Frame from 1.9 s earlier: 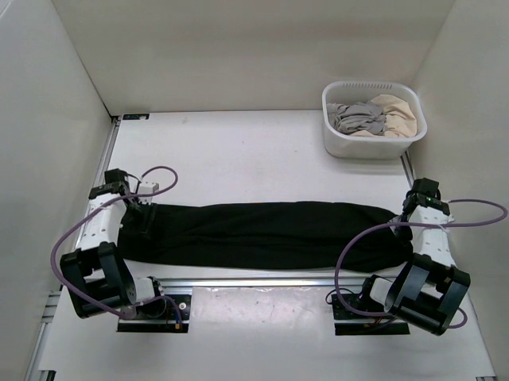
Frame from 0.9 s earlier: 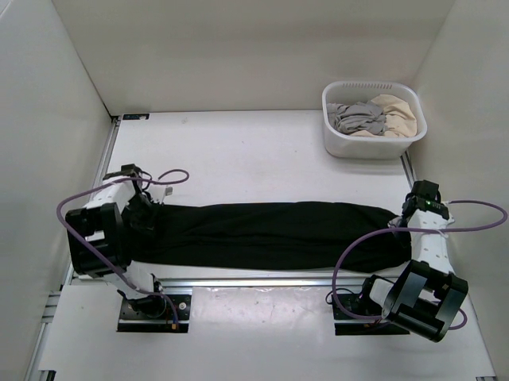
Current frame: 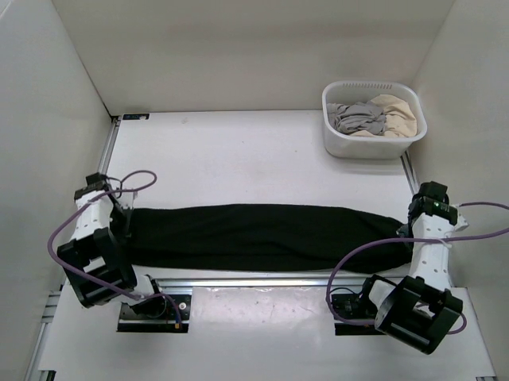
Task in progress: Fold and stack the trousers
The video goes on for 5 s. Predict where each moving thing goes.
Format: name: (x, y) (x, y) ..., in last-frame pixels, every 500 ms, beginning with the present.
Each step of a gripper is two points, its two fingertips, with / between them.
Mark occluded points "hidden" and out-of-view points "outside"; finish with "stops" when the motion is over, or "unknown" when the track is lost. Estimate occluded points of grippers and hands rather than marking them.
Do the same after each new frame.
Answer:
black trousers: (265, 237) (258, 244) (258, 247) (258, 248) (258, 244) (262, 217) (262, 217) (262, 217) (274, 215) (287, 214) (272, 217)
robot's left gripper: (126, 244)/(126, 244) (107, 231)/(107, 231) (110, 260)/(119, 260) (81, 225)/(91, 224) (140, 253)/(148, 253) (142, 223)/(150, 224) (142, 224)/(151, 224) (142, 227)/(150, 227) (139, 220)/(149, 220) (160, 215)/(169, 216) (180, 225)/(189, 227)
robot's right gripper: (408, 250)/(408, 250) (414, 245)/(414, 245) (401, 251)/(415, 275) (386, 220)/(403, 237) (368, 242)/(376, 250) (376, 194)/(385, 203) (386, 205)/(405, 227) (381, 221)/(394, 236) (399, 224)/(401, 225) (368, 183)/(370, 183) (309, 217)/(311, 218)

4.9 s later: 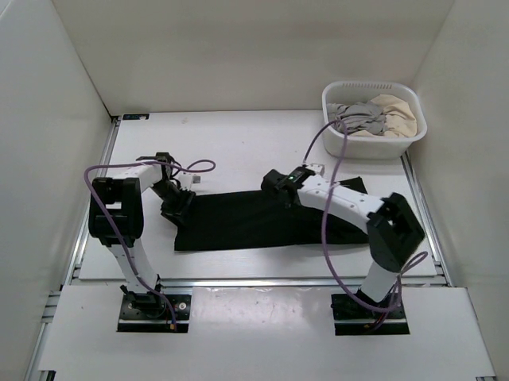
black trousers: (273, 217) (270, 217) (269, 216) (272, 216) (272, 216) (271, 215) (282, 213) (268, 213) (255, 213) (247, 211) (246, 211)
robot's left gripper: (180, 225)/(189, 227) (180, 225)/(188, 227) (178, 223)/(187, 225) (172, 204)/(183, 207) (169, 213)/(180, 216) (169, 216)/(180, 219) (185, 219)/(195, 222) (212, 215)/(217, 216) (210, 214)/(212, 214) (208, 210)/(212, 210) (169, 182)/(180, 183)
robot's right gripper: (313, 215)/(315, 215) (295, 208)/(297, 209) (247, 208)/(274, 201) (318, 203)/(326, 205) (347, 209)/(369, 222) (358, 207)/(358, 207) (375, 186)/(375, 186) (270, 170)/(270, 170) (237, 185)/(237, 185) (208, 192)/(213, 191) (193, 195)/(214, 187)

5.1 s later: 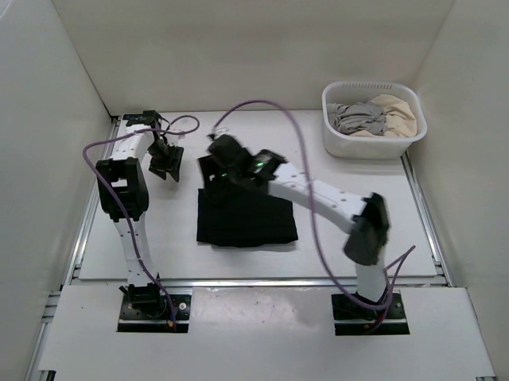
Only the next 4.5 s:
robot's left gripper: (168, 179)/(179, 180) (201, 210)/(212, 213) (210, 216)/(214, 217) (210, 208)/(211, 208) (195, 205)/(205, 208) (185, 201)/(195, 202) (189, 195)/(199, 195) (163, 200)/(177, 202) (102, 223)/(123, 217) (99, 220)/(121, 213)
robot's right gripper: (206, 188)/(228, 182) (287, 201)/(311, 208) (284, 209)/(306, 217) (286, 209)/(309, 216) (280, 200)/(302, 207) (289, 201)/(291, 201) (295, 194)/(305, 199) (314, 190)/(339, 200) (374, 187)/(402, 200) (372, 188)/(401, 201)

